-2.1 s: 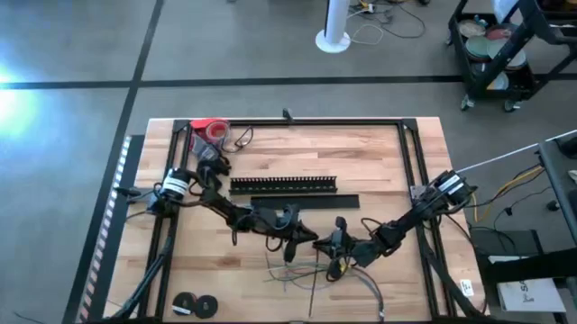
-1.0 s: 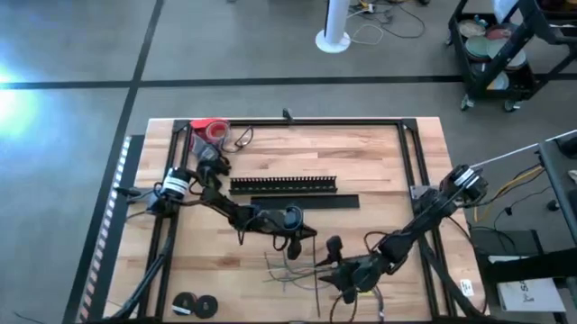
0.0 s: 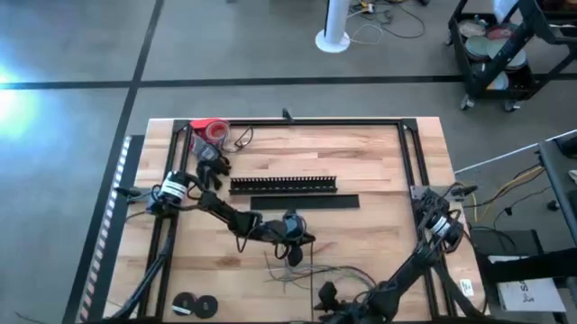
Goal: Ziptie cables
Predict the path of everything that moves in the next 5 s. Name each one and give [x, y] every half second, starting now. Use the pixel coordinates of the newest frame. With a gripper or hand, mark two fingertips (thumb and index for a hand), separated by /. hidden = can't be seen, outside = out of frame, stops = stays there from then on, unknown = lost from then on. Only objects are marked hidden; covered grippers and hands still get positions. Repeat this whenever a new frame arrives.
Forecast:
left gripper: [316, 238]/[316, 239] [314, 240]/[314, 242] [312, 241]/[312, 242] [312, 240]/[312, 242] [312, 239]/[312, 241] [312, 239]/[312, 241] [313, 240]/[313, 242] [315, 248]/[315, 249] [315, 257]/[315, 259] [315, 266]/[315, 268] [315, 272]/[315, 274]
right gripper: [313, 308]/[318, 319] [315, 313]/[320, 322] [316, 315]/[320, 322] [315, 314]/[318, 321] [313, 313]/[314, 318] [311, 310]/[312, 313] [309, 308]/[310, 310] [313, 303]/[314, 305] [312, 299]/[313, 301] [311, 294]/[312, 296] [310, 291]/[310, 293]

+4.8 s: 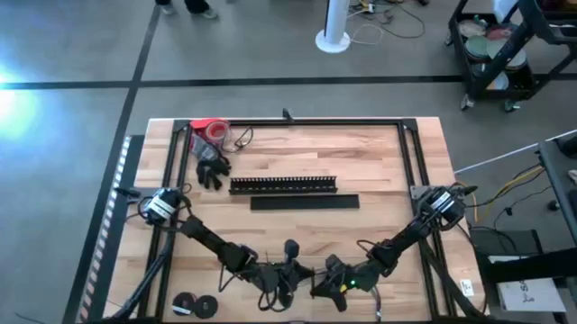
right gripper: [310, 292]/[311, 293] [309, 290]/[310, 292] [309, 288]/[309, 290] [309, 286]/[309, 288] [308, 285]/[308, 287] [307, 283]/[307, 285] [307, 283]/[307, 285] [306, 283]/[307, 285] [306, 281]/[306, 283] stops
hand on the right: outside outside outside outside outside [309, 4]/[311, 9] [328, 20]/[331, 26] [334, 35]/[338, 41] [296, 40]/[300, 46] [254, 60]/[259, 65] [205, 91]/[212, 95]

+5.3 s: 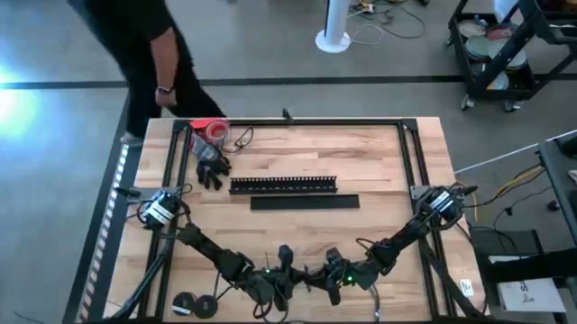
right gripper: [304, 278]/[304, 281] [304, 272]/[304, 277] [304, 266]/[305, 273] [301, 269]/[302, 272] [303, 259]/[304, 262] [308, 249]/[310, 251] [306, 265]/[308, 268] [302, 270]/[304, 272] [303, 266]/[304, 269] [300, 258]/[301, 260] [299, 244]/[300, 247]
hand on the right: [158, 103]/[164, 107] [133, 111]/[142, 114] [109, 120]/[119, 121] [7, 188]/[18, 188] [2, 200]/[13, 194] outside outside outside outside outside outside

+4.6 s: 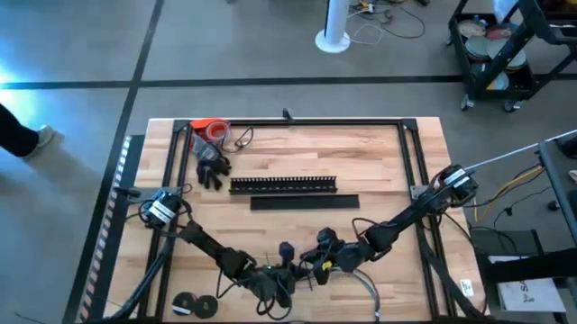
black zip tie: [308, 274] [307, 274] [307, 273] [307, 273] [307, 270] [307, 264] [307, 259] [307, 255] [307, 251] [307, 248] [307, 245]
right gripper: [299, 257]/[300, 258] [299, 241]/[300, 244] [316, 252]/[314, 260] [307, 260]/[308, 267] [303, 256]/[305, 260] [303, 243]/[304, 246] [303, 234]/[304, 238] [307, 233]/[306, 240] [311, 234]/[309, 244] [317, 249]/[315, 261] [323, 264]/[321, 277]
hand on the right: outside outside outside outside outside outside [34, 27]/[42, 33] [43, 19]/[51, 25] [55, 15]/[63, 21] [79, 26]/[87, 31] [103, 37]/[110, 42]

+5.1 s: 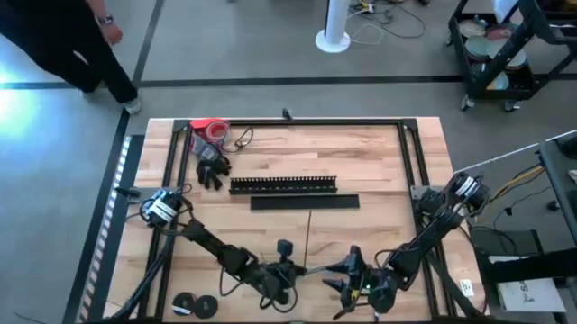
black zip tie: [307, 245] [307, 245] [307, 245] [307, 245] [307, 245] [302, 246] [300, 247] [294, 251] [291, 255] stops
left gripper: [307, 270]/[307, 272] [307, 270]/[307, 272] [307, 270]/[307, 272] [307, 270]/[307, 271] [307, 269]/[307, 271] [305, 269]/[305, 271] [304, 271]/[304, 272] [303, 271]/[303, 273] [297, 264]/[296, 273] [293, 253]/[292, 267] [289, 250]/[289, 264]
right gripper: [325, 267]/[322, 280] [323, 268]/[320, 280] [318, 268]/[315, 279] [312, 269]/[309, 278] [306, 269]/[303, 276] stops
hand on the left: outside outside outside outside [87, 64]/[90, 73] [96, 50]/[98, 59] [62, 24]/[63, 35] outside outside outside outside

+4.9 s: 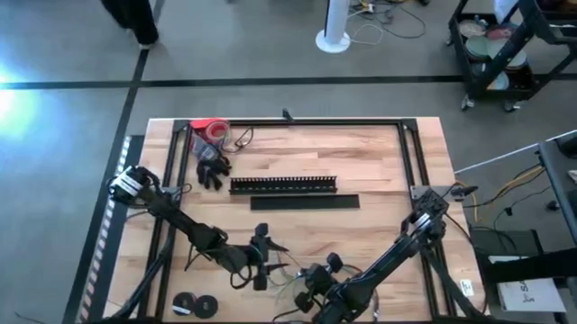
black zip tie: [290, 257] [290, 257] [290, 257] [290, 257] [290, 257] [291, 258] [291, 259] [291, 261] [291, 269] [290, 274] [292, 275]
left gripper: [289, 250]/[289, 265] [288, 248]/[288, 263] [288, 247]/[288, 264] [283, 265]/[284, 281] [294, 259]/[297, 272] [297, 261]/[299, 270] [301, 263]/[301, 268] [304, 266]/[303, 269] [307, 274]/[306, 277] [305, 280]/[304, 282] [307, 281]/[306, 283]
right gripper: [302, 270]/[300, 273] [302, 270]/[300, 273] [302, 270]/[300, 273] [302, 270]/[300, 273] [302, 270]/[300, 273] [303, 270]/[301, 273] [303, 269]/[301, 273] [306, 271]/[303, 279] [315, 272]/[308, 284] [308, 271]/[308, 281] [303, 274]/[306, 282]

